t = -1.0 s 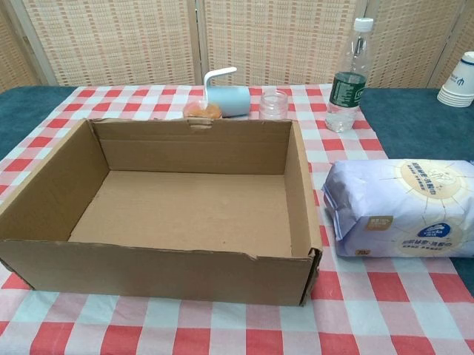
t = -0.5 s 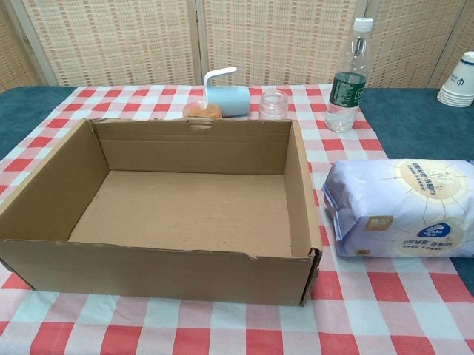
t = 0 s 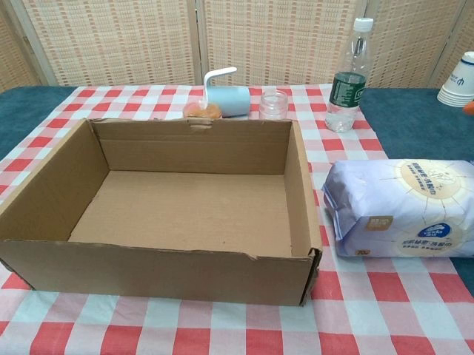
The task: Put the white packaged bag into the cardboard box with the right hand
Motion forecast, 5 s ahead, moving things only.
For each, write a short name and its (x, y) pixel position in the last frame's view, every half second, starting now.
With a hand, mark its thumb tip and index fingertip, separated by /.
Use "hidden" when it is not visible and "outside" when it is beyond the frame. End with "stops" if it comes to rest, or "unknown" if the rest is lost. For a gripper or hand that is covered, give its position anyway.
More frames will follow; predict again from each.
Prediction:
white-lavender packaged tissue bag: (418, 208) (418, 208) (418, 208) (418, 209) (423, 210) (442, 183) (439, 111) (318, 98) (189, 130) (163, 179) (149, 197)
right robot hand: (473, 200)/(464, 109) (473, 227)/(411, 137) (442, 236)/(385, 147) (425, 243)/(373, 159) (424, 242)/(380, 165) (440, 214)/(399, 135) (438, 148)/(395, 48) (307, 134)/(267, 28) (188, 163)/(153, 71) (154, 190)/(120, 103) (171, 162)/(133, 67)

